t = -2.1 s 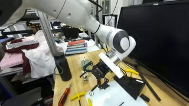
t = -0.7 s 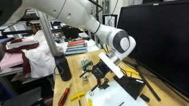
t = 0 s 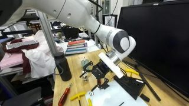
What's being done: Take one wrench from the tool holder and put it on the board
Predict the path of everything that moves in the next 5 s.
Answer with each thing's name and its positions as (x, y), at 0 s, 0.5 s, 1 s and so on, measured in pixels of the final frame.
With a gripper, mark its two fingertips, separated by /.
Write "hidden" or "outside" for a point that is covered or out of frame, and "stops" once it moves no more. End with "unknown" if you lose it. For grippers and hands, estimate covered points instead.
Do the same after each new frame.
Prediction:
gripper: (91, 90)/(81, 78) (91, 90)/(81, 78) (91, 90)/(81, 78) (91, 90)/(81, 78) (91, 90)/(81, 78) (98, 86)/(87, 76) (112, 74)/(100, 67) (122, 75)/(111, 69) (123, 77)/(113, 69) (125, 77)/(116, 69) (131, 77)/(123, 67)

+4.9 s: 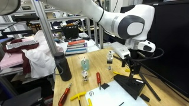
gripper: (131, 77)/(123, 67) (130, 77)/(123, 67) (133, 77)/(127, 67) (136, 83)/(134, 72) (136, 82)/(136, 72) (136, 79)/(137, 69) (133, 81)/(134, 70) (132, 82)/(133, 72) (129, 83)/(131, 73) (127, 82)/(129, 72) (130, 79)/(131, 70)

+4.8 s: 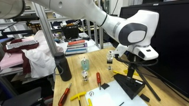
yellow T-handle wrench: (130, 74) (130, 74) (131, 73) (132, 73) (133, 72) (133, 72) (133, 72) (133, 73) hidden hidden (133, 73)
black tool holder: (130, 85) (130, 85) (131, 84) (131, 84) (132, 82) stops
small yellow T-handle wrench: (116, 74) (117, 73) (117, 73) (118, 72) (120, 71) stops
gripper: (128, 79)/(130, 70) (131, 79)/(132, 70) (132, 79)/(134, 70) (132, 79)/(134, 70) (135, 79)/(136, 69) (137, 79)/(138, 69) (137, 79)/(138, 69) (134, 83)/(134, 72) (126, 88)/(126, 78) (130, 83)/(128, 73) (133, 84)/(127, 73)

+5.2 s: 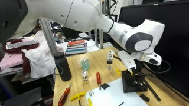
yellow T-handle wrench: (133, 74) (133, 74) (133, 74) (134, 74) (134, 74) (134, 74) (134, 73) (136, 71) (136, 71) (134, 71) (128, 74)
black tool holder: (133, 82) (133, 82) (133, 82) (133, 82) (134, 83) (134, 82) (135, 82) (138, 83) (139, 83) stops
gripper: (134, 84)/(127, 73) (137, 82)/(128, 71) (136, 83)/(128, 72) (136, 81)/(130, 74) (133, 79)/(132, 77) (133, 79)/(132, 77) (134, 76)/(133, 74) (137, 75)/(136, 74) (142, 72)/(140, 70) (138, 73)/(137, 72) (129, 74)/(128, 73)

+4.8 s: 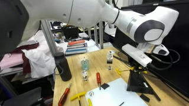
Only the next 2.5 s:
yellow T-handle wrench: (132, 71) (121, 79) (111, 80) (105, 81) (103, 83) (103, 91)
gripper: (132, 73)/(131, 71) (122, 81)/(120, 79) (108, 83)/(107, 81) (104, 83)/(103, 81) (102, 85)/(101, 83) (100, 87)/(98, 84)

